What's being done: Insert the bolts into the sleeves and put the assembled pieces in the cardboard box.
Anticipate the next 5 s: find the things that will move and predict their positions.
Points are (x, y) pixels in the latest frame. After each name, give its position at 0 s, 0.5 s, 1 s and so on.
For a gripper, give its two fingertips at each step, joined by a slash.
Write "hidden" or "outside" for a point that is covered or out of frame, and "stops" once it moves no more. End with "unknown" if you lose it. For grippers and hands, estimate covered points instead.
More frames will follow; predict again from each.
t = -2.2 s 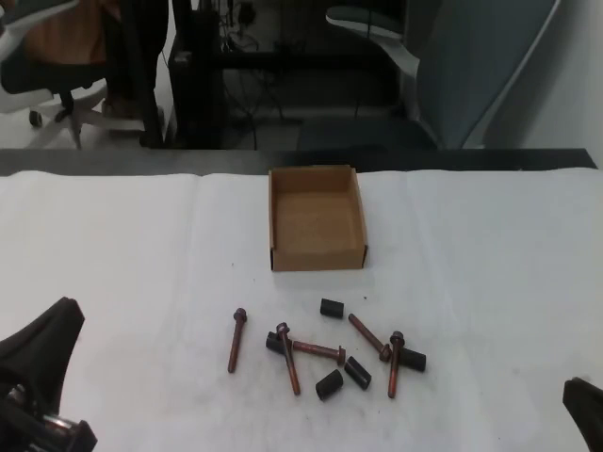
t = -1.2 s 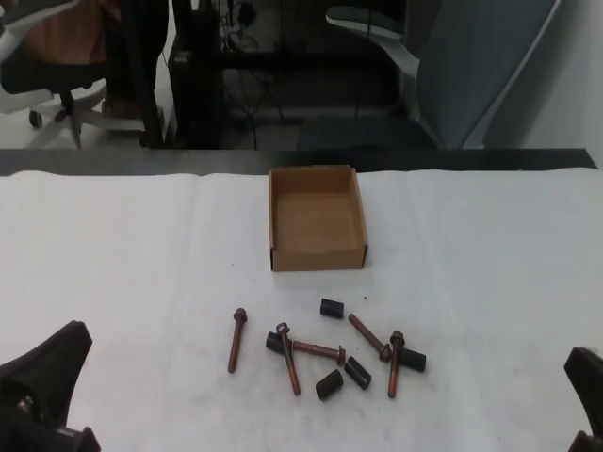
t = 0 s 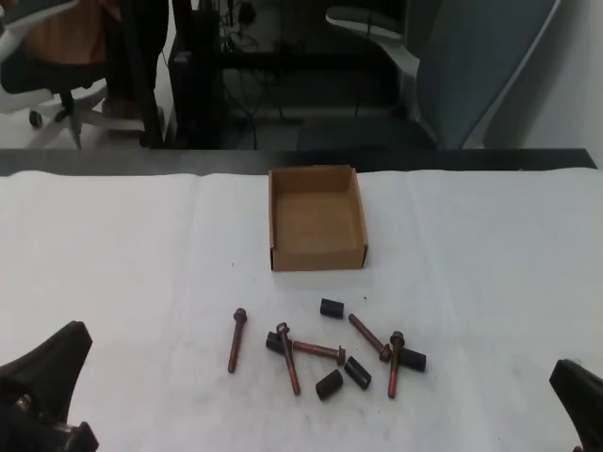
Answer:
copper-colored bolt: (236, 339) (236, 339) (236, 339) (236, 339) (236, 339) (231, 338) (235, 253) (251, 105) (387, 179) (408, 199) (412, 225)
black sleeve: (412, 360) (412, 360) (412, 360) (412, 360) (412, 360) (413, 363) (424, 306) (452, 248) (421, 321) (411, 315) hidden
left gripper: (74, 323)/(87, 331) (123, 321)/(136, 327) (174, 319)/(190, 322) (226, 317)/(243, 317) (235, 317)/(253, 316) (229, 332)/(243, 333) (230, 249)/(242, 251) (239, 82)/(257, 90) (377, 150)/(403, 163) (398, 171)/(425, 180) (402, 193)/(433, 206)
right gripper: (552, 373)/(562, 361) (511, 365)/(520, 348) (466, 356)/(476, 334) (422, 347)/(432, 320) (413, 379)/(420, 343) (412, 381)/(417, 351) (421, 323)/(430, 300) (441, 268)/(462, 246) (410, 339)/(432, 317) (401, 332)/(422, 311) (404, 315)/(425, 294)

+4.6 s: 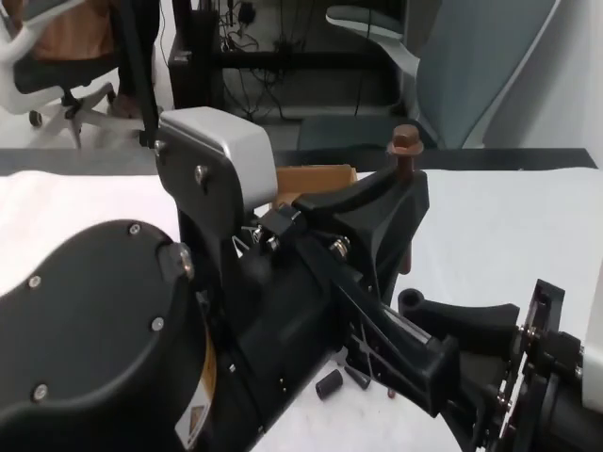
copper-colored bolt: (405, 198) (414, 232) (425, 265) (425, 274) (352, 194) (346, 215) (340, 236) hidden hidden hidden hidden
black sleeve: (411, 309) hidden hidden (425, 261) (352, 188) (344, 210) (336, 231) hidden hidden hidden hidden
left gripper: (395, 169)/(422, 178) (404, 199)/(435, 213) (386, 194)/(430, 223) (262, 111)/(332, 170) (182, 272)/(194, 281) (235, 321)/(252, 319) (289, 369)/(310, 357) (309, 401)/(337, 380) (312, 401)/(334, 383) (313, 316)/(331, 302) (308, 214)/(328, 201)
right gripper: (401, 326)/(422, 305) (405, 312)/(426, 291) (410, 298)/(433, 278) (409, 271)/(432, 253) (348, 192)/(364, 175) (377, 209)/(408, 193) (406, 225)/(452, 211) (412, 270)/(464, 262) (401, 324)/(449, 323) (397, 340)/(441, 338) (390, 344)/(434, 341)

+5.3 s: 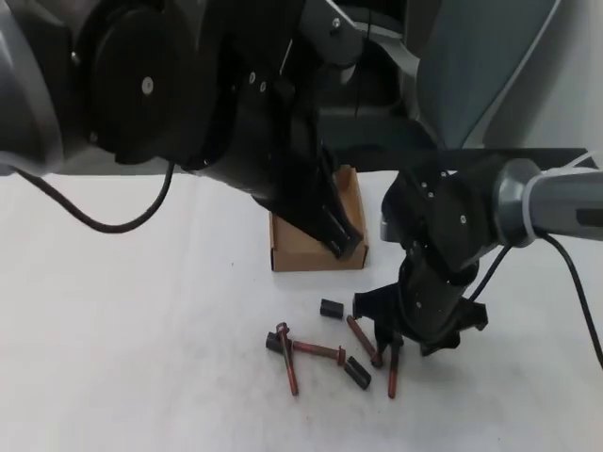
copper-colored bolt: (395, 363) (379, 299) (364, 235) (361, 285) (401, 327) (400, 326) (395, 321) (389, 316) (384, 313) (389, 313) (401, 201)
black sleeve: hidden hidden hidden (293, 283) (295, 290) (287, 258) (274, 259) (261, 260) (250, 261) (246, 260) (262, 268)
left gripper: (302, 179)/(324, 167) (292, 216)/(313, 213) (281, 254)/(301, 260) (285, 283)/(303, 295) (287, 289)/(305, 301) (277, 257)/(299, 270) (264, 258)/(286, 272) (251, 258)/(274, 273) (240, 259)/(264, 275) (235, 258)/(259, 273) (252, 266)/(274, 279)
right gripper: (380, 353)/(424, 353) (366, 281)/(398, 276) (353, 209)/(371, 200) (330, 188)/(340, 173) (343, 246)/(352, 237) (411, 233)/(424, 242) (402, 241)/(423, 262) (393, 249)/(423, 282) (384, 263)/(417, 302) (380, 291)/(401, 310) (395, 187)/(411, 188)

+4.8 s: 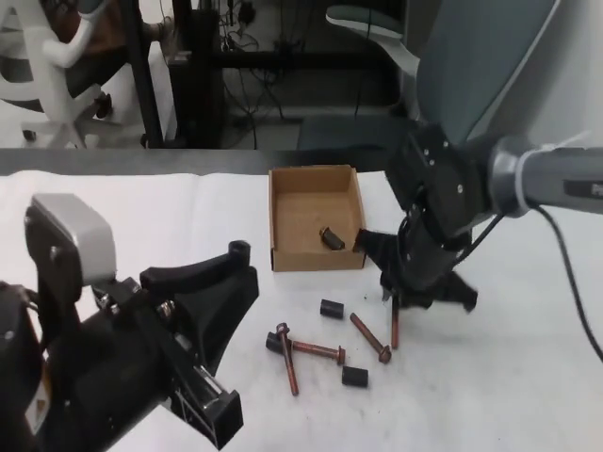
copper-colored bolt: (395, 315) (411, 30) (348, 142) (338, 202) (341, 224) (338, 263) (334, 301) (318, 232) (287, 160) (292, 180) hidden
black sleeve: (239, 259) (297, 281) (316, 260) (322, 251) (331, 267) (332, 277) (333, 287) (317, 221) (287, 149) (293, 170) hidden
left gripper: (229, 257)/(253, 271) (287, 279)/(307, 292) (307, 257)/(326, 270) (313, 242)/(332, 256) (322, 256)/(342, 271) (322, 266)/(341, 282) (322, 276)/(340, 293) (310, 213)/(325, 227) (283, 142)/(297, 150) (288, 163)/(299, 173) (273, 169)/(306, 168)
right gripper: (386, 298)/(402, 303) (407, 21)/(423, 14) (347, 120)/(362, 105) (335, 184)/(350, 170) (337, 206)/(352, 191) (333, 240)/(348, 224) (329, 275)/(343, 256) (369, 339)/(396, 288) (359, 355)/(376, 313) (331, 331)/(337, 303) (331, 319)/(335, 299)

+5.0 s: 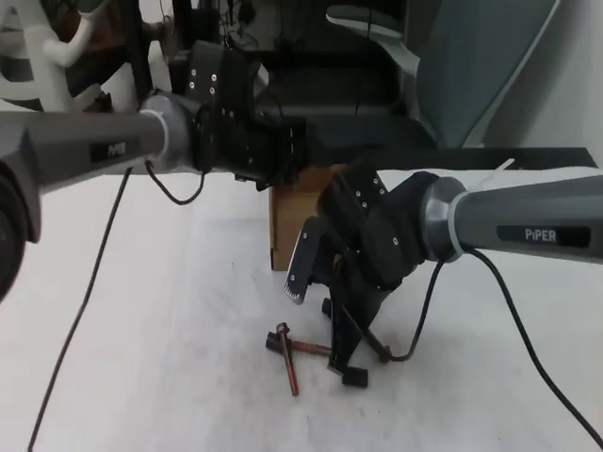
copper-colored bolt: (288, 358) (288, 358) (288, 358) (289, 356) (289, 354) (302, 332) (338, 188) (384, 195) (414, 233) (420, 250) (427, 269)
black sleeve: (332, 308) (351, 224) (426, 226) (442, 258) (458, 289) (461, 296) (438, 315) (424, 346) (422, 299) (423, 298) hidden
left gripper: (273, 169)/(306, 168) (258, 120)/(293, 126) (250, 316)/(333, 331) (263, 333)/(316, 340) (276, 349)/(299, 349) (293, 325)/(309, 325) (325, 160)/(348, 168) (368, 165)/(395, 174) (399, 195)/(424, 204) (405, 213)/(431, 222) (383, 245)/(428, 259)
right gripper: (331, 319)/(335, 299) (348, 234)/(356, 215) (421, 241)/(438, 222) (438, 274)/(455, 256) (455, 307)/(472, 291) (457, 314)/(475, 298) (436, 336)/(452, 317) (416, 360)/(437, 340) (415, 320)/(435, 303) (415, 318)/(436, 300) (418, 294)/(441, 275)

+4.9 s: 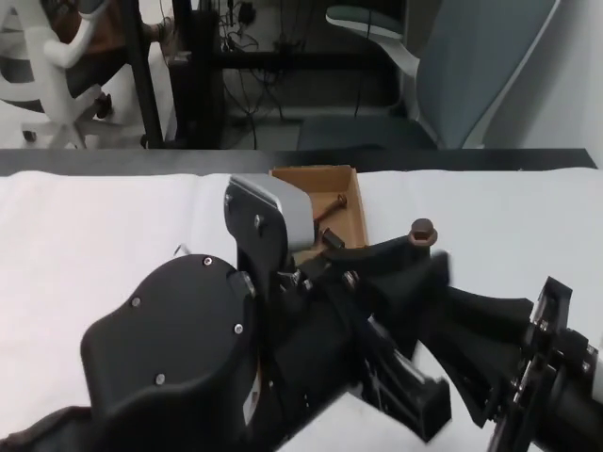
copper-colored bolt: (423, 276) (444, 240) (390, 201) (335, 162) (335, 205) (334, 231) stops
black sleeve: hidden (440, 223) (387, 187) (334, 151) (332, 198) (331, 227) stops
black sleeve: hidden hidden hidden hidden hidden (283, 337) (273, 338) (252, 287) (232, 226) (220, 244) (223, 248)
left gripper: (408, 238)/(445, 256) (285, 272)/(360, 271) (269, 326)/(333, 299) (253, 379)/(306, 326) (254, 364)/(304, 317) (262, 348)/(298, 317) (265, 334)/(281, 324) (244, 266)/(263, 264) (221, 186)/(243, 187) (206, 198)/(230, 203) (210, 201)/(233, 207)
right gripper: (415, 306)/(437, 287) (433, 246)/(454, 225) (382, 203)/(398, 185) (331, 161)/(342, 144) (325, 202)/(340, 186) (321, 226)/(339, 211) outside (431, 253)/(462, 236) (410, 378)/(410, 326) (390, 374)/(394, 334) (391, 357)/(397, 324)

